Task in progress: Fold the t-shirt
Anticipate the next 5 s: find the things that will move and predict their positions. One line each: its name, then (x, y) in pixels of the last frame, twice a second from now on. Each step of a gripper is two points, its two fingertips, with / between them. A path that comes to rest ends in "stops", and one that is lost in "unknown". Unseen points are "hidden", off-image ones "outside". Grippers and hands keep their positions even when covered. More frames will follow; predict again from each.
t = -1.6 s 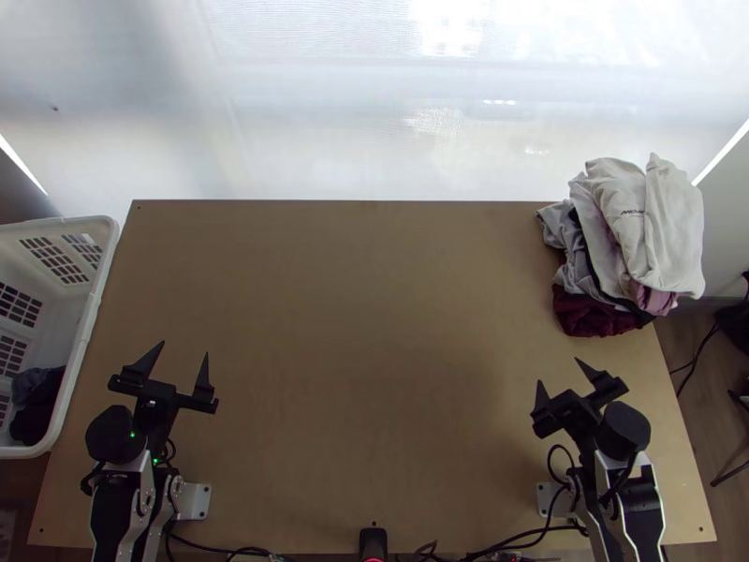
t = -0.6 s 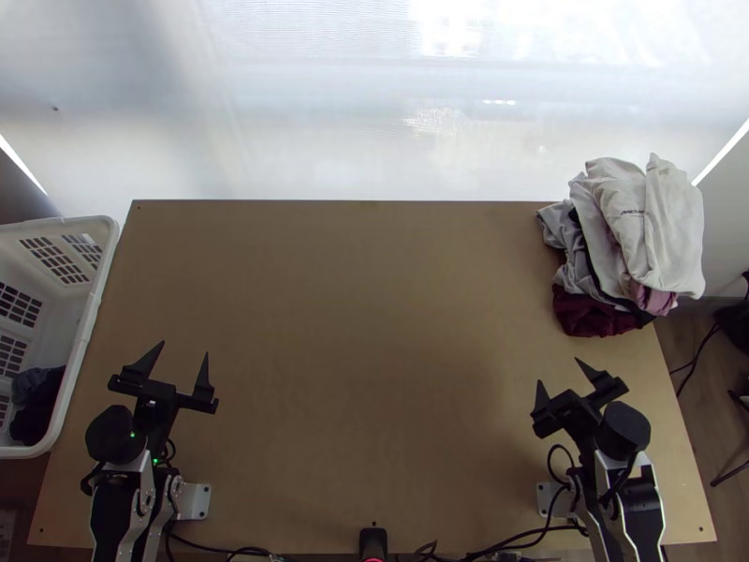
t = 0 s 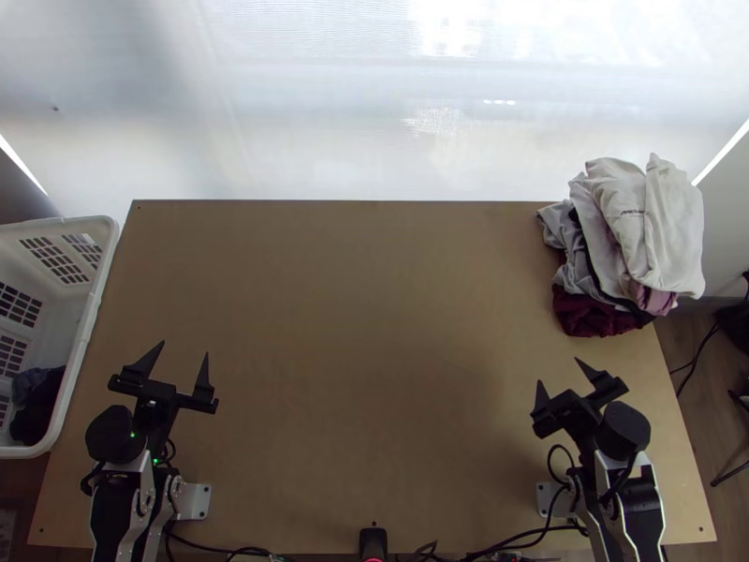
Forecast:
robot's left gripper: (170, 345)/(214, 358) (170, 345)/(214, 358) (171, 345)/(214, 358) (173, 344)/(216, 360) (141, 325)/(191, 341) (22, 297)/(85, 293) outside outside outside outside/(5, 381) outside/(33, 382)
robot's right gripper: (535, 385)/(573, 360) (531, 387)/(567, 360) (525, 390)/(558, 361) (530, 385)/(565, 358) (548, 355)/(592, 332) (572, 295)/(631, 274) (564, 265)/(626, 247) (568, 260)/(633, 243) (573, 256)/(638, 239) (572, 255)/(636, 239) (568, 260)/(632, 243)

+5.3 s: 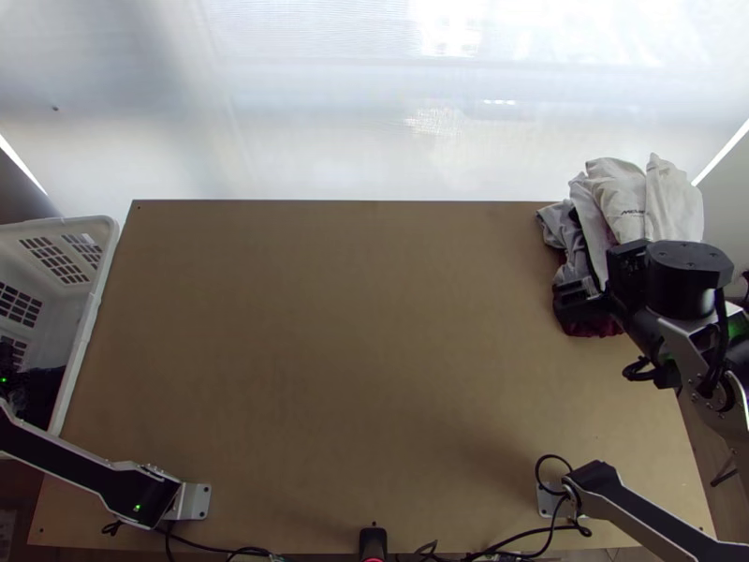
black t-shirt: (33, 419) (33, 419) (33, 419) (30, 412) (29, 397) (32, 364) (81, 325) (187, 334) (265, 354) (312, 362) (326, 367)
robot's left gripper: (12, 385)/(48, 384) (16, 388)/(52, 390) (35, 399)/(45, 399) (44, 405)/(44, 405) (23, 376)/(23, 376) (15, 322)/(15, 322) (61, 264)/(61, 264) (240, 291)/(240, 291) (395, 334)/(395, 334) (473, 366)/(473, 366) (490, 368)/(500, 403)
robot's right gripper: (560, 270)/(622, 251) (550, 275)/(608, 255) (547, 276)/(604, 255) (547, 275)/(605, 254) (549, 268)/(607, 247) (554, 262)/(613, 242) (563, 262)/(625, 244) (581, 285)/(644, 270) (603, 315)/(666, 305) (632, 327)/(698, 324) (631, 333)/(696, 332)

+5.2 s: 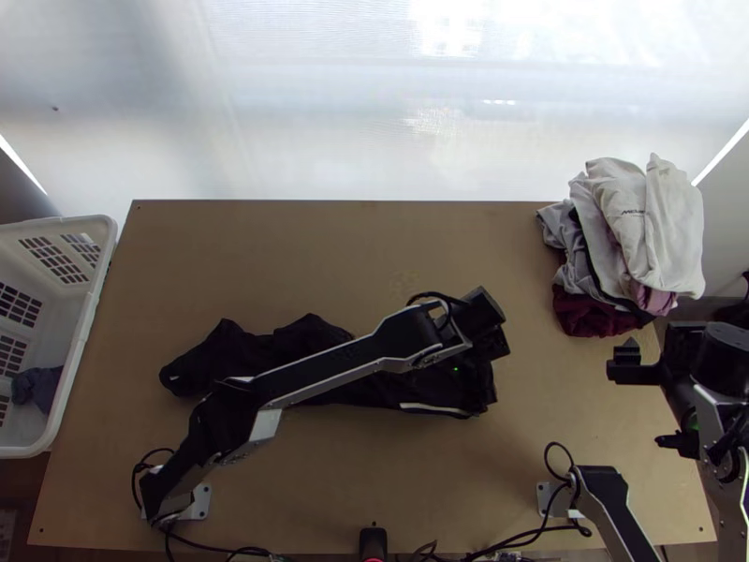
robot's left gripper: (483, 357)/(495, 399) (372, 282)/(391, 320) (267, 289)/(290, 324) (211, 293)/(241, 325) (195, 305)/(226, 336) (193, 313)/(224, 344) (195, 317)/(226, 348) (195, 321)/(225, 351) (200, 322)/(229, 353) (207, 327)/(230, 361) (221, 307)/(242, 338)
robot's right gripper: (626, 338)/(691, 336) (578, 342)/(634, 332) (512, 366)/(553, 341) (485, 397)/(516, 367) (470, 407)/(497, 373) (453, 405)/(476, 371) (452, 402)/(469, 376) (460, 388)/(466, 379) (469, 371)/(469, 371) (479, 366)/(479, 365) (480, 365)/(481, 364)

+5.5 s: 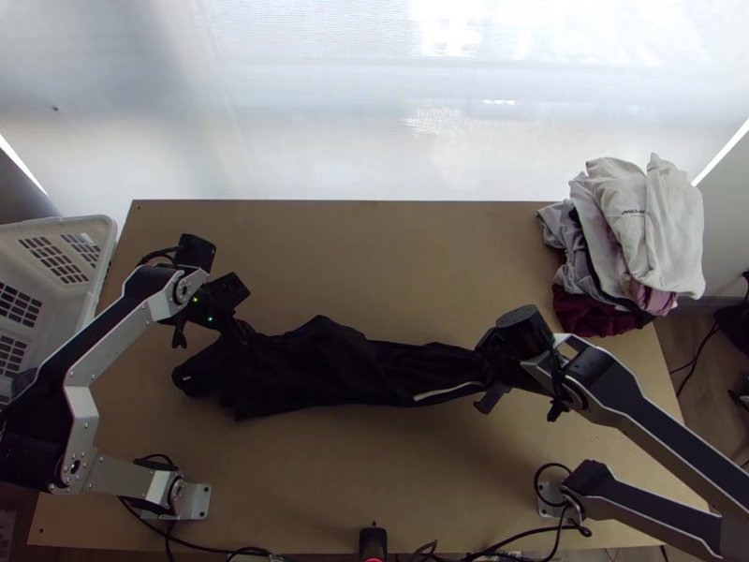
black t-shirt: (332, 369) (334, 369) (342, 356) (346, 371) (351, 385) (356, 370) (361, 344) (367, 340) stops
robot's left gripper: (232, 315)/(251, 342) (244, 340)/(245, 341) (222, 324)/(222, 324) (173, 319)/(173, 319) (145, 346)/(145, 346) (171, 327)/(171, 327) (200, 277)/(200, 277) (197, 269)/(226, 293) (242, 323)/(260, 366) (271, 380)/(267, 423) (280, 368)/(276, 408)
robot's right gripper: (481, 363)/(481, 363) (482, 361)/(483, 361) (495, 349)/(495, 348) (527, 339)/(528, 338) (555, 372)/(556, 371) (542, 347)/(543, 346) (520, 296)/(520, 296) (498, 307)/(532, 295) (497, 327)/(536, 311) (496, 335)/(534, 318) (490, 358)/(526, 337)

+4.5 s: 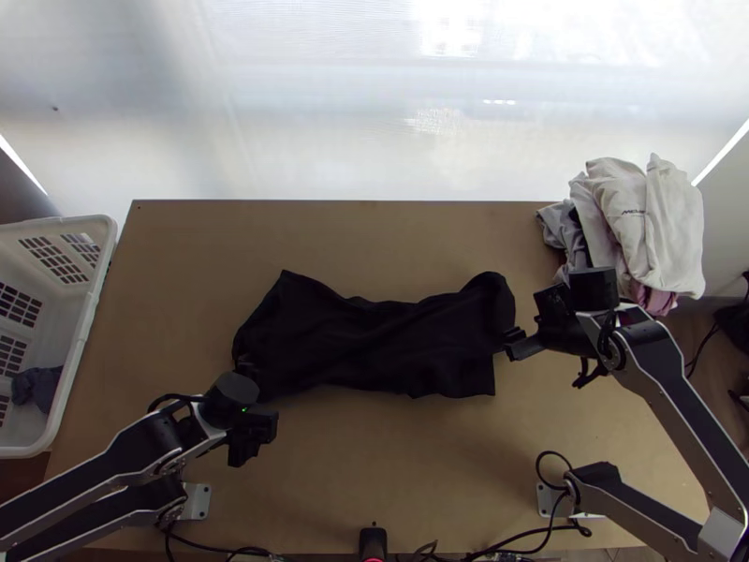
black t-shirt: (370, 341) (370, 341) (371, 340) (371, 339) (370, 338) (368, 338) (367, 337) (365, 337) (364, 337) (360, 331) (355, 324)
robot's left gripper: (271, 380)/(267, 423) (280, 368)/(276, 408) (272, 363)/(271, 385) (265, 362)/(265, 365) (251, 342)/(251, 344) (245, 336)/(245, 339) (239, 332)/(239, 334) (235, 331)/(236, 333) (225, 320)/(226, 323) (198, 293)/(199, 295) (133, 252)/(135, 255)
robot's right gripper: (496, 335)/(534, 318) (490, 358)/(526, 337) (486, 373)/(520, 350) (475, 357)/(508, 335) (476, 363)/(510, 340) (475, 372)/(505, 343) (475, 361)/(495, 338) (472, 353)/(477, 345) (488, 348)/(488, 348) (522, 326)/(522, 326) (582, 290)/(583, 290)

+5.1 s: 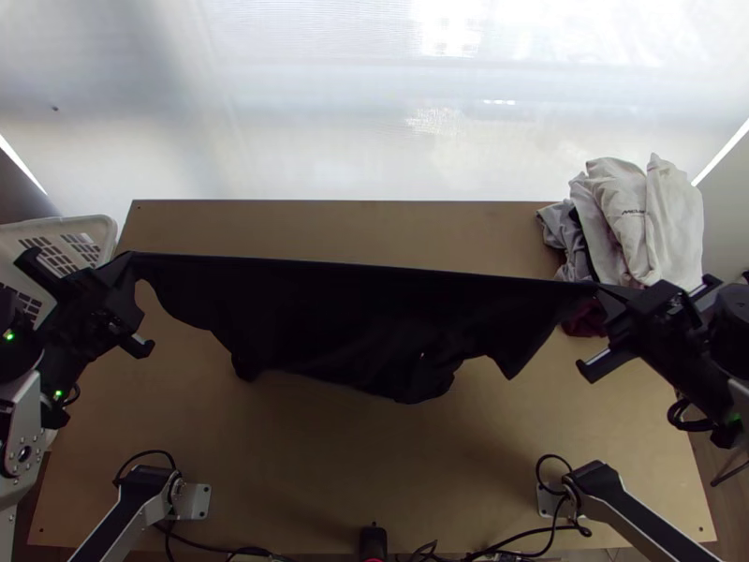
black t-shirt: (353, 322) (352, 352) (350, 381) (348, 411) (353, 396) (358, 381) (365, 368) (373, 348) (369, 312) (370, 298) (371, 292)
robot's left gripper: (119, 250)/(122, 252) (48, 271)/(51, 272) outside (57, 371)/(59, 372) (133, 323)/(136, 325) (159, 288)/(162, 290) (220, 260)/(222, 261) (242, 224)/(244, 225) (233, 190)/(235, 191) (240, 191)/(242, 192) (250, 197)/(252, 199)
robot's right gripper: (600, 283)/(600, 283) (673, 285)/(674, 285) (702, 344)/(702, 344) (652, 340)/(653, 340) (566, 318)/(567, 318) (509, 286)/(509, 285) (495, 271)/(496, 271) (492, 237)/(492, 237) (491, 204)/(491, 203) (490, 202)/(490, 201) (484, 205)/(484, 205)

